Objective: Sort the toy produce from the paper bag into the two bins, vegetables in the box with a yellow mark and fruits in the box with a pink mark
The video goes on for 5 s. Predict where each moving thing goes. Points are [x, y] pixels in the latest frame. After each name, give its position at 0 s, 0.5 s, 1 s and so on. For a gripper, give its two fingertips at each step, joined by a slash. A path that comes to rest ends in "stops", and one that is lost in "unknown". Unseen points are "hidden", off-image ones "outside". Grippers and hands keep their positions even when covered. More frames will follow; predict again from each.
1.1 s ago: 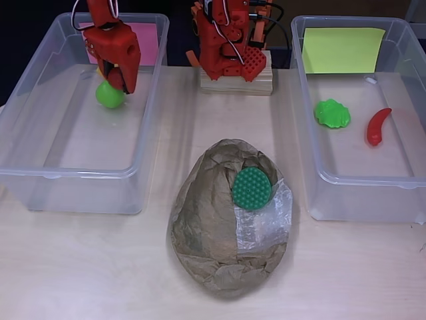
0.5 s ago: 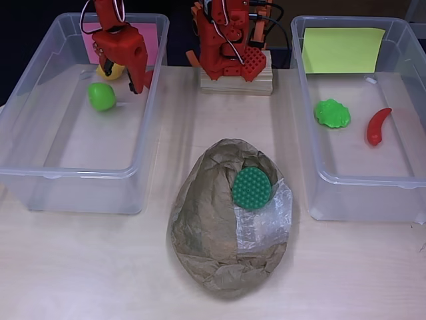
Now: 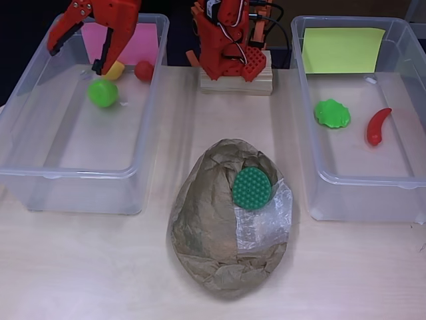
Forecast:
dark green bumpy toy peas disc: [252, 188] [252, 188] [252, 188] [254, 190] [247, 194] [253, 207] [257, 217] [252, 221] [250, 215] [255, 197] [253, 184]
gripper: [98, 73]/[58, 58] [227, 141]/[197, 152] [262, 162]/[239, 181] [272, 175]/[246, 192] [264, 182]/[237, 199] [256, 196]/[234, 211] [261, 203]/[239, 219] [265, 209]/[241, 234] [269, 214]/[256, 231] [266, 198]/[258, 208] [262, 187]/[258, 192]

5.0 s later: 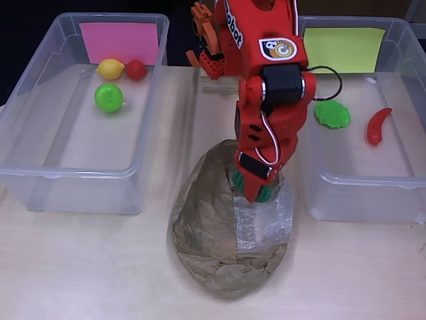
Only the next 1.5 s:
dark green bumpy toy peas disc: [253, 184] [275, 110] [324, 50] [348, 70]
gripper: [262, 187]/[258, 192] [266, 131]/[261, 133] [334, 59]/[329, 59] [355, 79]/[350, 80]

